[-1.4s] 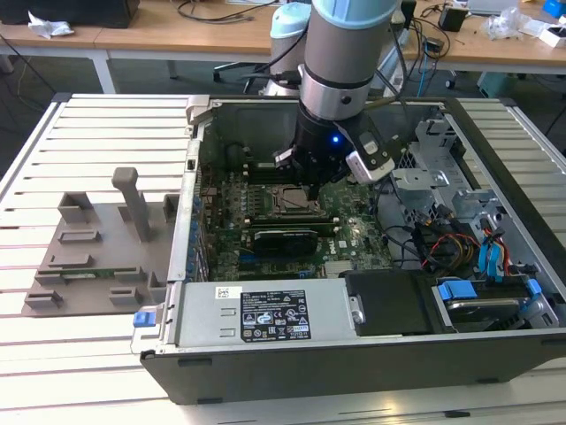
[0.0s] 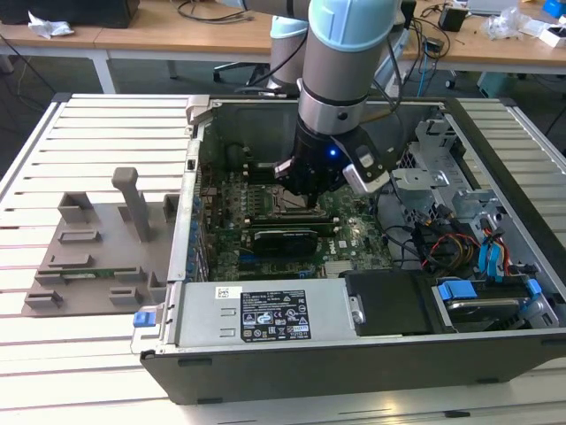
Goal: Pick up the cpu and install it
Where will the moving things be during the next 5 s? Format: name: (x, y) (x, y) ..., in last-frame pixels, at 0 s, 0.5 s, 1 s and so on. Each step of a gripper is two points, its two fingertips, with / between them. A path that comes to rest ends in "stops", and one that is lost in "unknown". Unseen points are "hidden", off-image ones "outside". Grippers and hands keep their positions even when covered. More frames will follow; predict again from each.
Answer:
gripper: (310, 205)/(310, 205) (310, 206)/(309, 206) (310, 207)/(309, 207) (309, 211)/(309, 211) (304, 212)/(304, 212) (299, 214)/(299, 214) (295, 214)/(295, 214) (293, 214)/(292, 214) (290, 215)/(290, 215) (279, 216)/(279, 216) (273, 213)/(273, 213)

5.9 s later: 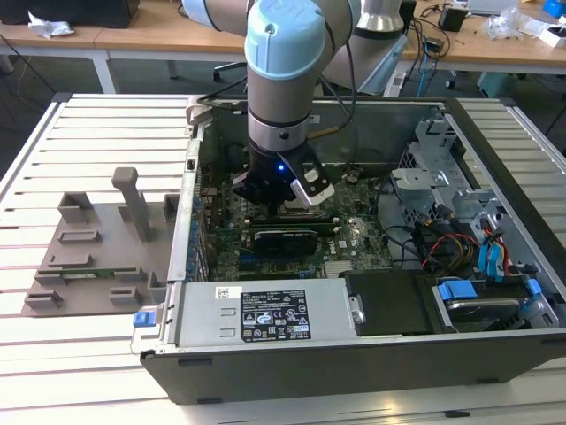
gripper: (273, 213)/(272, 213) (273, 214)/(272, 214) (274, 209)/(273, 209) (282, 209)/(281, 209) (293, 208)/(292, 208) (300, 208)/(300, 208) (301, 208)/(300, 208) (301, 208)/(301, 208) (301, 207)/(301, 208) (302, 206)/(302, 206) (302, 203)/(302, 203)

